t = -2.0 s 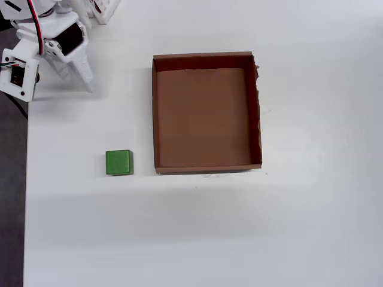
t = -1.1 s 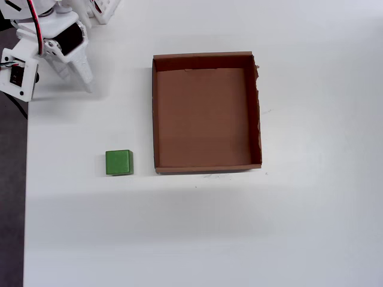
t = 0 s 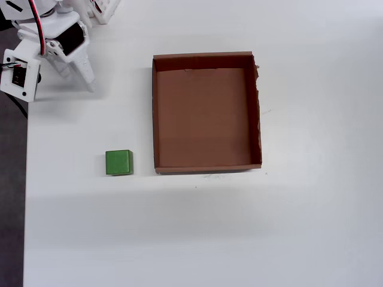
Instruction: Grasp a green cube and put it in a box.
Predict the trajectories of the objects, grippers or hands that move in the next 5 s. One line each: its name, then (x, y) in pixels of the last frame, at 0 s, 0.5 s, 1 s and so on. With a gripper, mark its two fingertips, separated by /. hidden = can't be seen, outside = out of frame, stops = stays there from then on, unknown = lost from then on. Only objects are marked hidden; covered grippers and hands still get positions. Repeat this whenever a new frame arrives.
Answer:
gripper: (67, 58)/(71, 61) (64, 79)/(68, 82) (68, 101)/(76, 105) (83, 128)/(94, 132) (92, 135)/(104, 138) (99, 141)/(110, 144) (102, 147)/(114, 148) (104, 144)/(115, 145) (104, 144)/(108, 144) (105, 148)/(110, 148) (105, 150)/(106, 150)

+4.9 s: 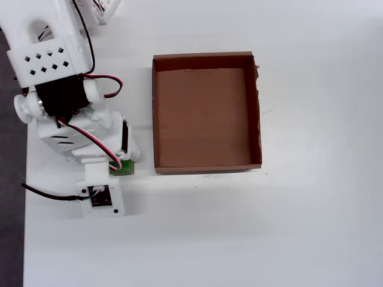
green cube: (120, 163) (121, 156) (142, 133) (187, 101) (202, 105) (208, 111) stops
gripper: (105, 150)/(106, 150) (103, 146)/(104, 146) (121, 120)/(122, 120) (162, 95)/(162, 95) (172, 94)/(173, 94) (181, 101)/(181, 101) (182, 98)/(182, 98) (172, 103)/(178, 103) (68, 69)/(74, 72) (66, 60)/(71, 63) (66, 59)/(71, 62)

